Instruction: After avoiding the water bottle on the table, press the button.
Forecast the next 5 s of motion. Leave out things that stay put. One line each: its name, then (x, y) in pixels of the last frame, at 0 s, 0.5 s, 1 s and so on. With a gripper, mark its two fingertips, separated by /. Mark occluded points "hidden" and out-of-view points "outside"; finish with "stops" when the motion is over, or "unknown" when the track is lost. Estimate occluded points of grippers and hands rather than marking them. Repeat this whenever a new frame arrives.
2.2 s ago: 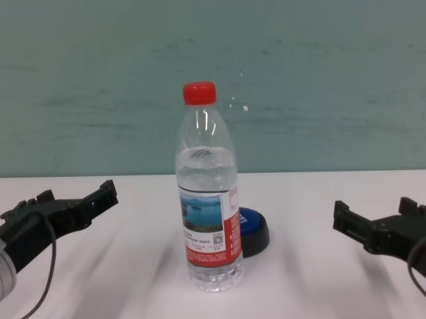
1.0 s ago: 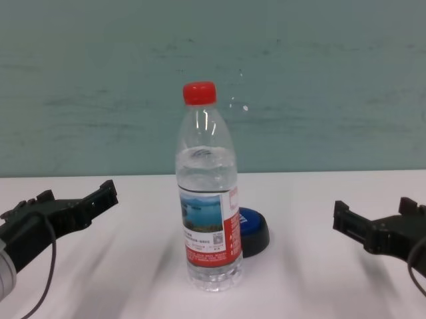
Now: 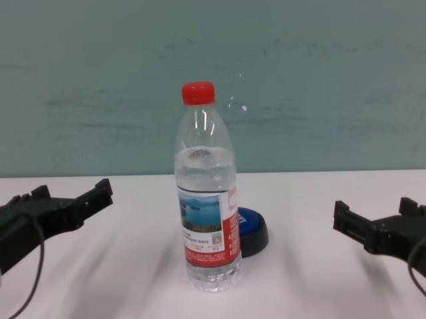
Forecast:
robot's left gripper: (30, 172)/(91, 181) (21, 166)/(79, 180) (20, 162)/(75, 178) (10, 165)/(64, 183) outside/(38, 193) outside/(50, 218) (49, 206)/(104, 236) (89, 200)/(146, 229) (111, 188)/(169, 212) (118, 178)/(177, 201) (110, 182)/(168, 205)

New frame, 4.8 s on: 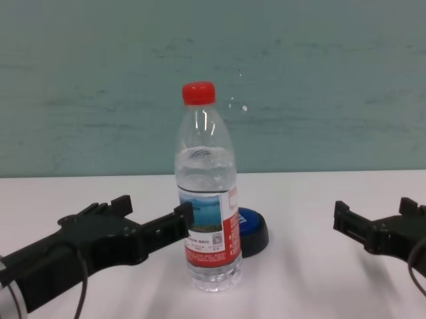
robot's left gripper: (116, 179)/(175, 202) (96, 187)/(152, 210) (63, 191)/(118, 212) (30, 190)/(84, 208) (11, 188)/(65, 205) (19, 186)/(72, 203) (58, 175)/(108, 193) (89, 159)/(138, 176) (103, 152)/(151, 168) (110, 150)/(155, 166) (108, 151)/(152, 166)

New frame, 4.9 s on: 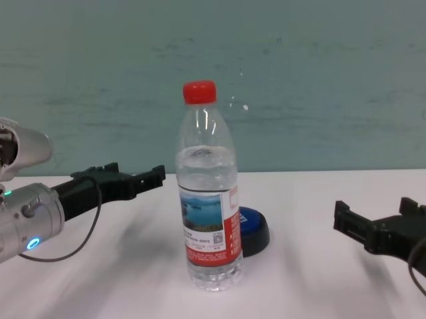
robot's left gripper: (108, 151)/(153, 166) (111, 151)/(153, 167) (119, 147)/(160, 166) (127, 144)/(168, 164) (130, 144)/(171, 164) (123, 146)/(165, 166) (97, 147)/(139, 164) (72, 149)/(116, 164) (48, 150)/(94, 163) (13, 164)/(64, 176) outside/(52, 198)

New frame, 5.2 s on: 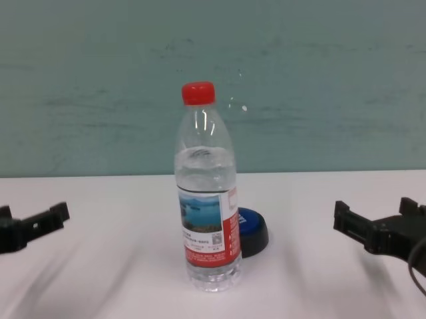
robot's left gripper: outside/(52, 205) outside/(55, 213) (7, 196)/(69, 209) (18, 189)/(80, 206) (31, 190)/(91, 209) (36, 194)/(96, 213) stops

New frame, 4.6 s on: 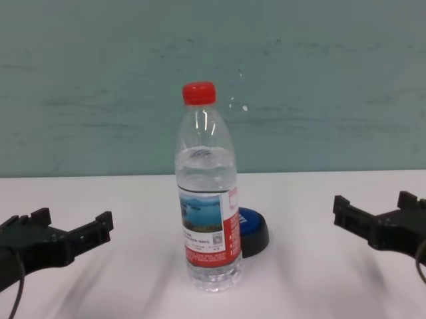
robot's right gripper: (341, 187)/(403, 185) (343, 194)/(400, 189) (333, 191)/(386, 184) (316, 179)/(366, 173) (306, 180)/(352, 173) (300, 185)/(343, 175) (295, 182)/(337, 169) (289, 185)/(331, 169) (277, 176)/(318, 158) (265, 173)/(306, 155) (254, 175)/(294, 158)

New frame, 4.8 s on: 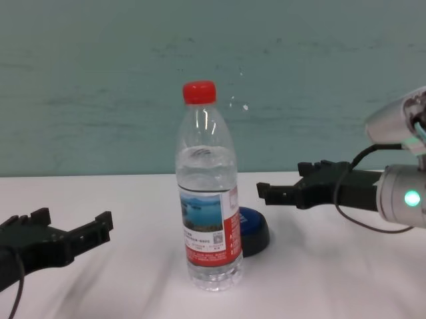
robot's right gripper: (258, 175)/(298, 157) (247, 175)/(287, 158) (240, 178)/(280, 162) (246, 186)/(285, 170) (247, 191)/(286, 176) (245, 193)/(284, 177) (245, 191)/(283, 176) (242, 191)/(280, 177) (237, 200)/(275, 186) (238, 204)/(276, 190) (236, 181)/(276, 165)

